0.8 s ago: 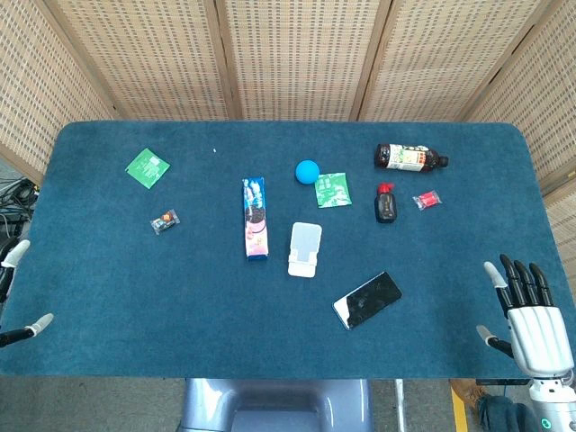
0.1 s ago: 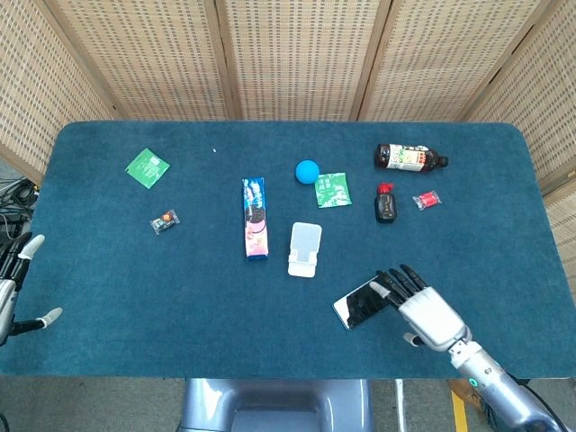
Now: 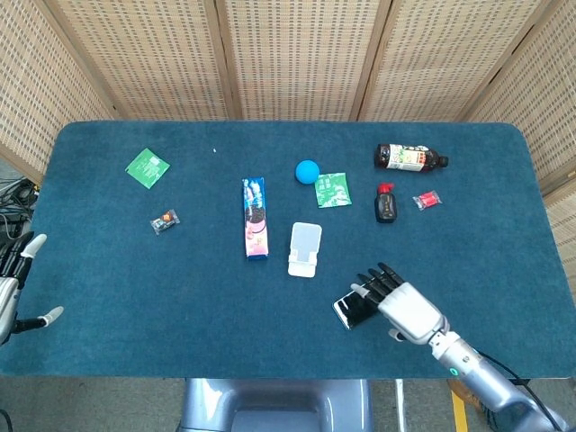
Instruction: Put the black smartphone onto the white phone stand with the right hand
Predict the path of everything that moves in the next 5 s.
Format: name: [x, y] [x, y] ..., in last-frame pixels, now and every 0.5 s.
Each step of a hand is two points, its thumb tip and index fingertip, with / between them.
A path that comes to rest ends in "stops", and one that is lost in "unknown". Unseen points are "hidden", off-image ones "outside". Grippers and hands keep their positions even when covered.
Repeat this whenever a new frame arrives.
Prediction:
black smartphone: [367, 301] [367, 301] [367, 301] [369, 302] [371, 289] [355, 233] [316, 223] [314, 222] [305, 229] [311, 231] [315, 232]
left robot hand: [62, 308]/[45, 236] [66, 305]/[51, 233] [69, 302]/[56, 231] [69, 301]/[55, 230] [71, 301]/[57, 229] [69, 299]/[55, 228] stops
right robot hand: [391, 332]/[352, 285] [380, 327]/[341, 287] [371, 323]/[334, 290] [373, 322]/[343, 296] [377, 311]/[342, 288] [373, 257]/[319, 257] [330, 237]/[291, 238] [329, 235]/[290, 238] [321, 239]/[283, 241] [328, 241]/[289, 244] [331, 247]/[279, 257]

